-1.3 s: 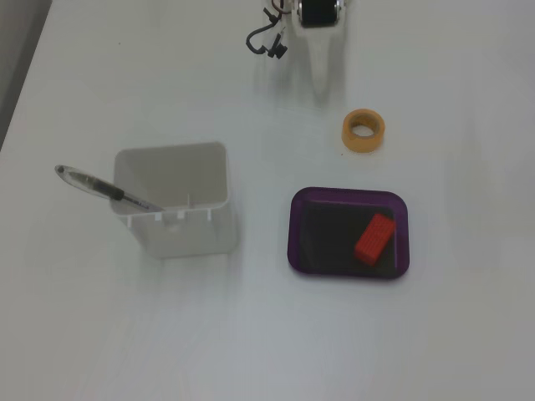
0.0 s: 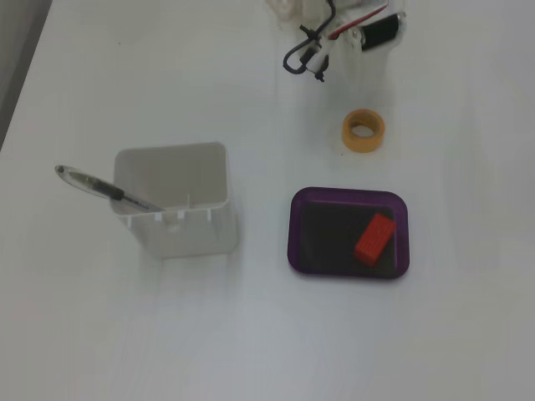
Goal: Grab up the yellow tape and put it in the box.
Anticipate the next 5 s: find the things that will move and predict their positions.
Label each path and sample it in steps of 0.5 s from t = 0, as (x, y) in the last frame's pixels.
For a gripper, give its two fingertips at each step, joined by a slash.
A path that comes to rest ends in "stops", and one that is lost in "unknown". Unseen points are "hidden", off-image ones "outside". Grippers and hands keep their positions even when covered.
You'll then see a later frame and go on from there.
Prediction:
yellow tape roll: (363, 130) (363, 130) (362, 127) (360, 146) (358, 182) (346, 207) (330, 228) (321, 241) stops
gripper: (354, 78)/(365, 89) (356, 103)/(366, 114) (352, 111)/(358, 119) (381, 110)/(381, 110) (364, 163)/(365, 163) (345, 198)/(345, 198) (327, 202)/(327, 203) (325, 195)/(325, 204) (333, 58)/(334, 60) (319, 27)/(319, 29) (315, 81)/(315, 84)

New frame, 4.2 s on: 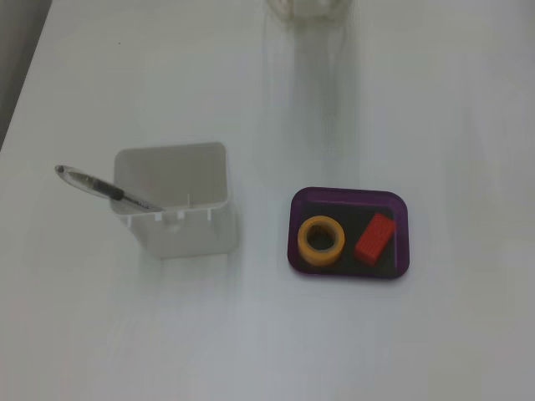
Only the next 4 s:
gripper: (328, 12)/(329, 12) (318, 53)/(318, 54) (315, 86)/(315, 89) (314, 82)/(314, 82) stops

